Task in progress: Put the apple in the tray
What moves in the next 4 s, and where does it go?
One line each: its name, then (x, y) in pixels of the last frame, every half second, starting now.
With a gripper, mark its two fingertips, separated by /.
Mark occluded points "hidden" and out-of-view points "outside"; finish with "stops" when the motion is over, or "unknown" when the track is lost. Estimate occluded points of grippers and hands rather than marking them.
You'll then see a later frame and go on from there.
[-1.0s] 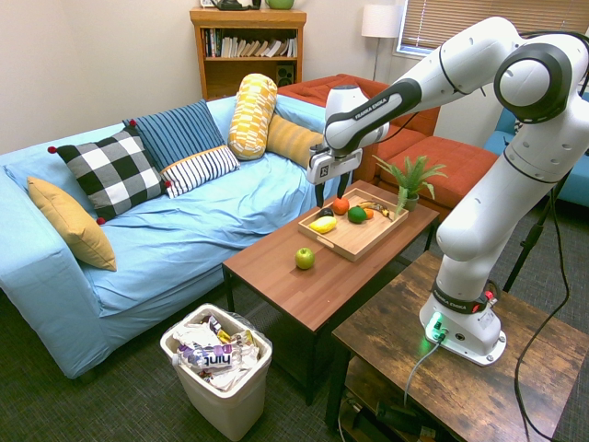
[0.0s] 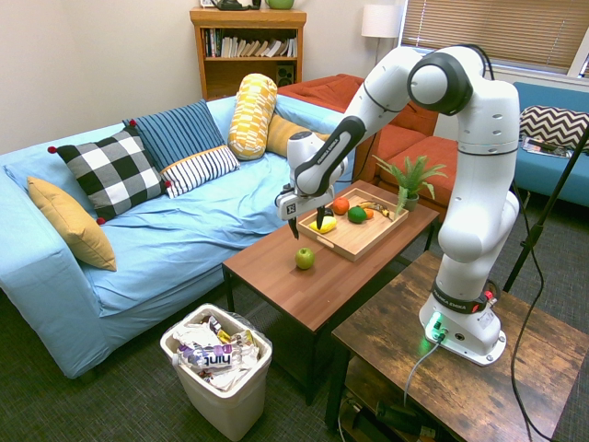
green apple: (305, 259) (305, 259) (305, 259) (305, 259) (308, 244) (335, 220) (356, 215) (358, 221) (355, 227)
robot gripper: (297, 239)/(318, 229) (297, 250)/(317, 241) (296, 262)/(316, 252) (296, 267)/(315, 258) (300, 253)/(319, 245) (326, 227)/(345, 223) (347, 222)/(366, 218) (350, 228)/(369, 223) (347, 232)/(366, 229)

